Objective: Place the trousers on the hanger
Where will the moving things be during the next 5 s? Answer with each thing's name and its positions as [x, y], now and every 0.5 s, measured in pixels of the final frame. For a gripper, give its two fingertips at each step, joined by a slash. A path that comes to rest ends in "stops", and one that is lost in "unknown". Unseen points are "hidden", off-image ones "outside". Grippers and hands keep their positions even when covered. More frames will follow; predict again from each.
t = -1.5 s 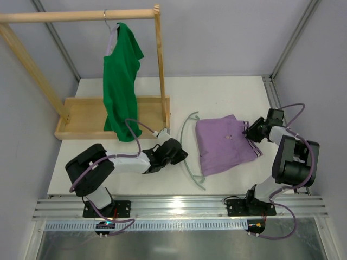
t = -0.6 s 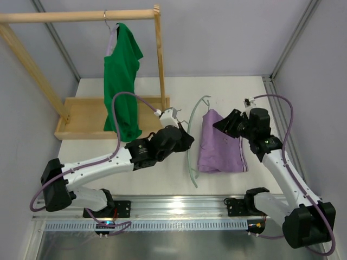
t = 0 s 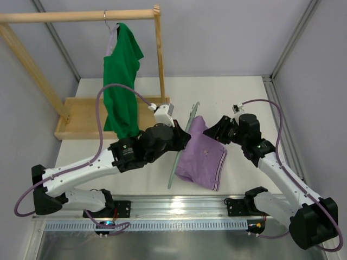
purple folded trousers: [201, 156] [164, 157] [128, 157] [115, 162] [110, 164] [106, 164] [102, 165] [101, 167] [102, 169] stops
mint green hanger: [183, 142] [148, 143] [114, 144] [100, 147] [87, 147] [77, 146] [76, 148] [75, 150] [77, 151] [79, 152] [74, 154]
green T-shirt: [121, 84] [121, 84] [121, 84] [116, 82] [115, 81] [115, 82] stops
robot's left gripper: [189, 136]/[190, 136] [159, 137]/[160, 137] [118, 134]/[119, 134] [103, 137]/[104, 137] [99, 135]/[100, 135] [75, 133]/[75, 133] [77, 134]/[78, 133] [87, 140]/[87, 139] [83, 137]/[83, 136] [86, 141]/[87, 140] [82, 144]/[82, 143]
robot's right gripper: [204, 132]/[207, 134] [197, 127]/[203, 128] [193, 124]/[203, 126] [159, 93]/[171, 94] [115, 80]/[130, 83] [99, 77]/[113, 78] [93, 76]/[106, 76] [97, 82]/[102, 82] [127, 80]/[127, 80] [107, 68]/[117, 67] [99, 81]/[113, 80]

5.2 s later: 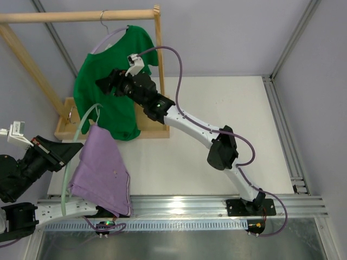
purple folded trousers: [101, 172] [101, 172] [99, 171] [90, 156] [82, 133] [86, 123] [90, 117] [93, 115] [96, 114] [97, 107] [91, 93]
mint green hanger: [73, 154] [73, 154] [67, 151] [65, 139] [74, 119] [90, 107] [97, 99] [92, 95] [86, 92] [79, 82] [68, 66]
green T-shirt: [112, 83] [111, 83] [124, 84] [135, 87] [132, 89] [134, 91] [135, 92] stops
lilac hanger: [110, 37] [110, 37] [113, 37] [117, 37] [117, 39] [117, 39] [117, 40] [119, 41] [121, 41] stops
robot's left gripper: [81, 144]/[82, 143] [80, 144]/[81, 143] [72, 143]/[72, 143] [64, 127]/[64, 127] [73, 106]/[74, 105] [77, 95]/[78, 95] [97, 85]/[98, 85] [113, 83]/[115, 83] [90, 76]/[92, 76] [77, 60]/[78, 60] [64, 44]/[65, 44]
robot's right gripper: [96, 83]/[109, 82] [95, 86]/[98, 86] [127, 77]/[127, 77] [141, 77]/[141, 77] [141, 82]/[141, 82] [140, 83]/[140, 83] [142, 85]/[142, 85] [146, 86]/[146, 86] [147, 89]/[147, 89] [146, 91]/[146, 91] [144, 92]/[144, 92]

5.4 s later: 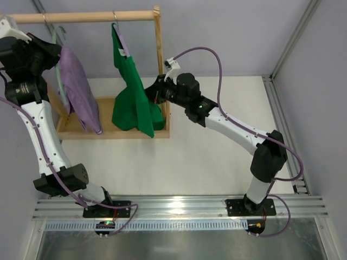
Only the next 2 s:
purple folded trousers: [80, 90] [88, 84] [87, 84] [80, 86] [87, 81]
mint green hanger: [59, 63] [63, 59] [61, 58] [57, 54] [62, 52]
robot's left gripper: [60, 47]/[60, 46] [54, 57]/[67, 44] [44, 51]/[62, 37] [98, 106]/[114, 101] [119, 138]/[131, 134]
robot's right gripper: [141, 93]/[141, 93] [138, 93]/[138, 93] [143, 105]/[157, 102] [193, 115]/[210, 115] [215, 133]/[231, 134]

